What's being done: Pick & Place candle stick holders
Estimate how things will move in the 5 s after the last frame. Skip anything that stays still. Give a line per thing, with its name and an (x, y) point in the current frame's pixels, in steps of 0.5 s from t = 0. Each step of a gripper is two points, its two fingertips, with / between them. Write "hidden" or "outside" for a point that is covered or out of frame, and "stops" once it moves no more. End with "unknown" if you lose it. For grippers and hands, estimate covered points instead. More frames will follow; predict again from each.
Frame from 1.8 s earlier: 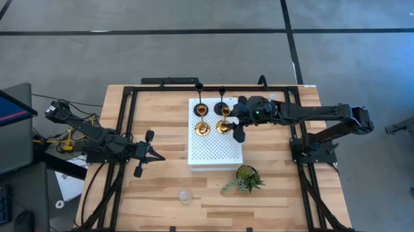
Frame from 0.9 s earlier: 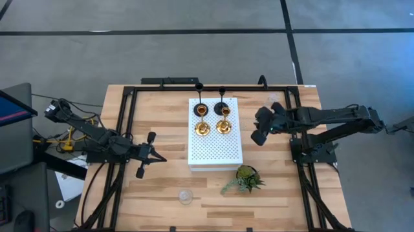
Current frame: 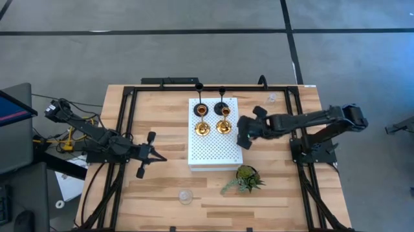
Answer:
robot's right gripper: (242, 124)/(242, 124) (248, 116)/(248, 116) (260, 119)/(260, 119) (263, 118)/(263, 118) (262, 117)/(265, 116) (261, 109)/(271, 107) (262, 104)/(273, 104) (262, 100)/(273, 100) (262, 99)/(271, 99) (264, 101)/(266, 101) (256, 114)/(256, 114)

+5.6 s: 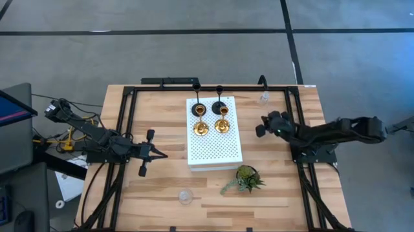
robot's right gripper: (260, 117)/(260, 117) (261, 110)/(261, 110) (266, 106)/(267, 106) (258, 98)/(268, 97) (256, 96)/(268, 96) (256, 95)/(268, 96) (257, 93)/(267, 93) (258, 94)/(266, 95) (257, 94)/(266, 95) (260, 94)/(264, 94) (259, 99)/(263, 99)

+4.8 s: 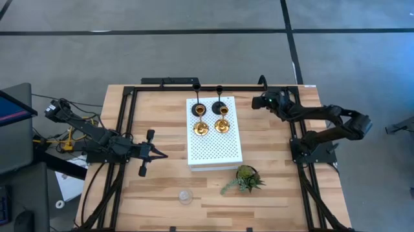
clear glass candle holder: (265, 97) (270, 101) (265, 106) (259, 112) (244, 126) (230, 136) (214, 143) (207, 144) (202, 145) stops
robot's right gripper: (259, 98)/(264, 97) (262, 99)/(266, 99) (264, 97)/(269, 95) (254, 109)/(258, 106) (241, 126)/(244, 122) (226, 136)/(229, 131) (209, 144)/(211, 138) (201, 145)/(203, 140) (198, 144)/(200, 139) stops

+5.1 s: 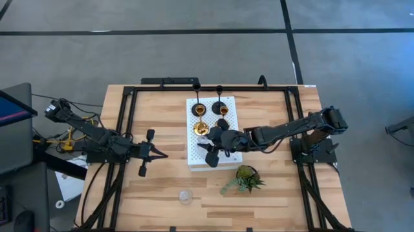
clear glass candle holder: (186, 197) (186, 197) (186, 197) (186, 197) (186, 197) (186, 197) (186, 197) (186, 197) (186, 197) (189, 201) (191, 203)
robot's left gripper: (168, 156)/(168, 157) (168, 156)/(168, 157) (168, 156)/(168, 157) (168, 156)/(168, 157) (168, 157)/(168, 157) (169, 167)/(168, 167) (167, 189)/(167, 189) (171, 192)/(171, 192) (173, 198)/(173, 198) (183, 195)/(183, 195) (182, 197)/(182, 198)
robot's right gripper: (198, 143)/(200, 138) (198, 144)/(200, 138) (197, 146)/(199, 138) (196, 149)/(198, 139) (209, 146)/(210, 137) (226, 148)/(226, 148) (229, 152)/(229, 152) (228, 156)/(228, 156) (228, 154)/(228, 154) (229, 157)/(229, 157) (231, 158)/(231, 158)

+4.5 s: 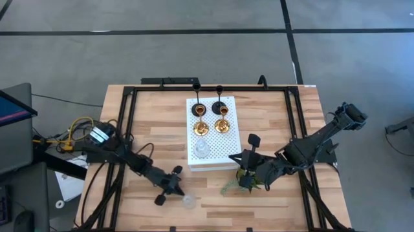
clear glass candle holder: (201, 149) (201, 149) (201, 149) (201, 149) (202, 146) (202, 144) (202, 144) (202, 144) (202, 144) (202, 140) (202, 139)
clear glass candle holder: (189, 201) (191, 203) (192, 204) (196, 201) (202, 195) (206, 190) stops
robot's left gripper: (183, 195)/(183, 195) (182, 197)/(182, 198) (178, 209)/(178, 209) (190, 209)/(190, 209) (199, 196)/(199, 196) (202, 192)/(202, 192) (192, 191)/(192, 191) (194, 175)/(194, 175) (195, 166)/(195, 166) (193, 162)/(193, 162) (185, 185)/(185, 185)
robot's right gripper: (229, 157)/(229, 157) (231, 158)/(231, 158) (231, 158)/(231, 158) (231, 158)/(231, 158) (231, 157)/(231, 157) (228, 163)/(228, 163) (228, 166)/(228, 166) (227, 163)/(227, 163) (227, 162)/(227, 162) (227, 162)/(227, 162) (225, 168)/(225, 168)

